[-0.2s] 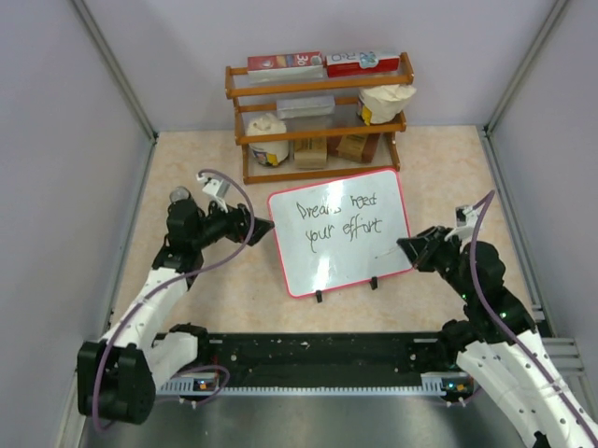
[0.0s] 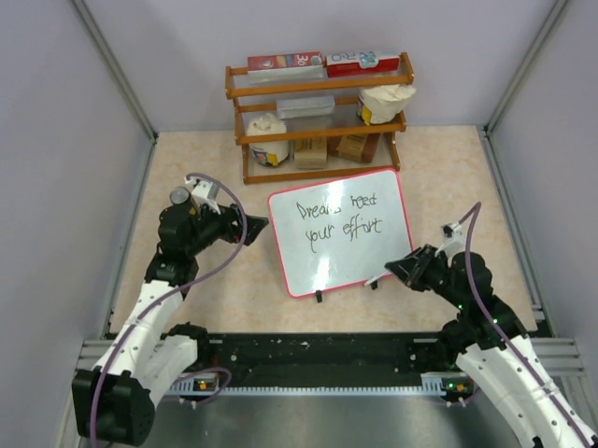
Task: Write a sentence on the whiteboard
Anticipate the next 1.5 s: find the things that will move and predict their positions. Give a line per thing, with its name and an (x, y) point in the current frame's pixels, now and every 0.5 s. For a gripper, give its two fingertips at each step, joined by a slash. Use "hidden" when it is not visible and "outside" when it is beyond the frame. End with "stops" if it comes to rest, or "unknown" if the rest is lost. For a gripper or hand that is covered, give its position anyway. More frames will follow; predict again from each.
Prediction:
white marker with black cap: (390, 272) (380, 296) (374, 295) (373, 294)
robot's left gripper: (243, 211)/(267, 219) (241, 214)/(264, 221) (241, 213)/(264, 221) (217, 208)/(245, 210)
robot's right gripper: (388, 264)/(389, 265) (378, 295)/(381, 297) (372, 286)/(390, 302) (387, 244)/(414, 252)

